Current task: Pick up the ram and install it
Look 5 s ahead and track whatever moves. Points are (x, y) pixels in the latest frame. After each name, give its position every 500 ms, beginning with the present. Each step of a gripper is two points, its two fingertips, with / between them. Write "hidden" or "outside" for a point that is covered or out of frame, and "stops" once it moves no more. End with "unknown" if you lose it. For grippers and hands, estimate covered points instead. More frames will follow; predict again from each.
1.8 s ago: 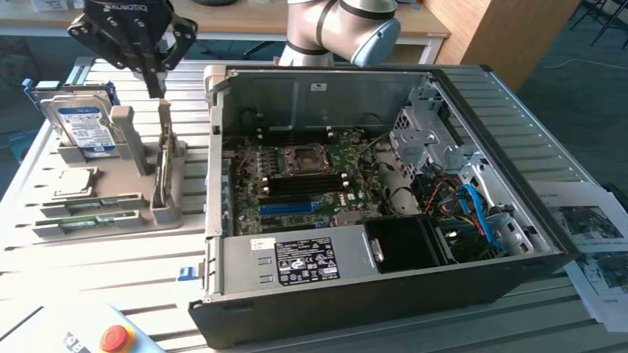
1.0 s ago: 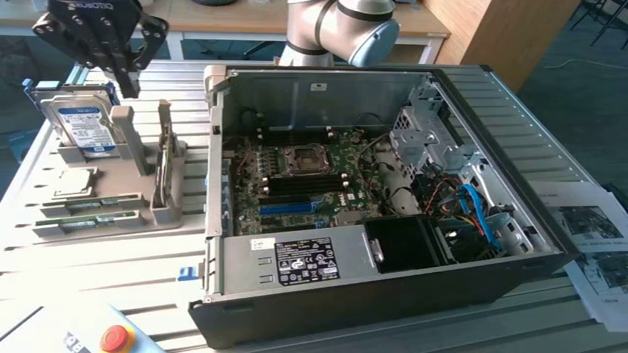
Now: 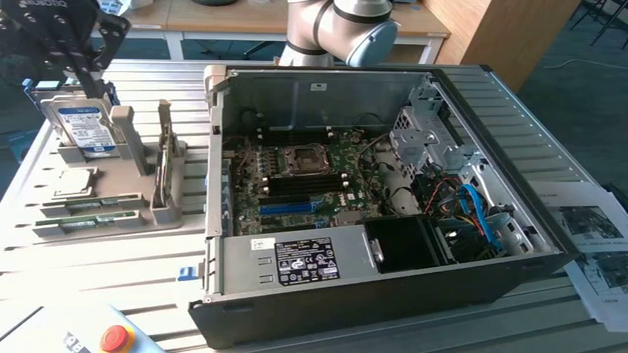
gripper: (100, 94)/(100, 94) (82, 94)/(82, 94) (64, 94)/(64, 94) (49, 94)/(49, 94) (48, 94)/(48, 94) (40, 94)/(40, 94) (38, 94)/(38, 94) (40, 91)/(40, 91) stops

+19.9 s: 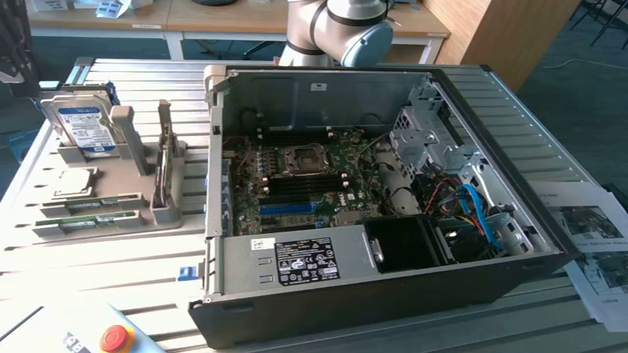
gripper: (30, 94)/(30, 94) (34, 100)/(34, 100) (37, 105)/(37, 105) (40, 109)/(40, 109) (42, 113)/(42, 113) (43, 114)/(43, 114) (43, 114)/(43, 114) (43, 114)/(43, 114) (44, 116)/(44, 116) (47, 121)/(47, 121) (51, 127)/(51, 127)

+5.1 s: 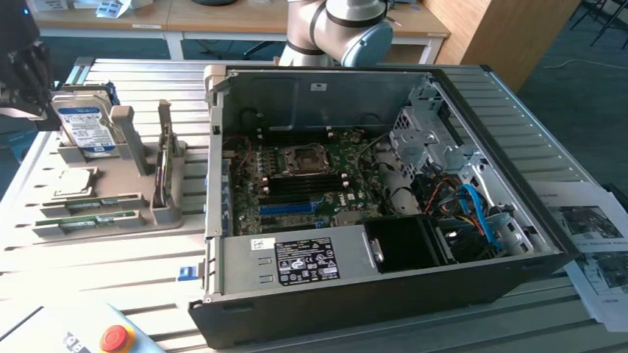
gripper: (51, 128)/(51, 128) (55, 133)/(54, 133) (58, 137)/(58, 138) (58, 139)/(58, 139) (57, 140)/(57, 140) (55, 146)/(55, 146) (52, 151)/(52, 151) (51, 153)/(51, 153) (51, 155)/(51, 155) stops

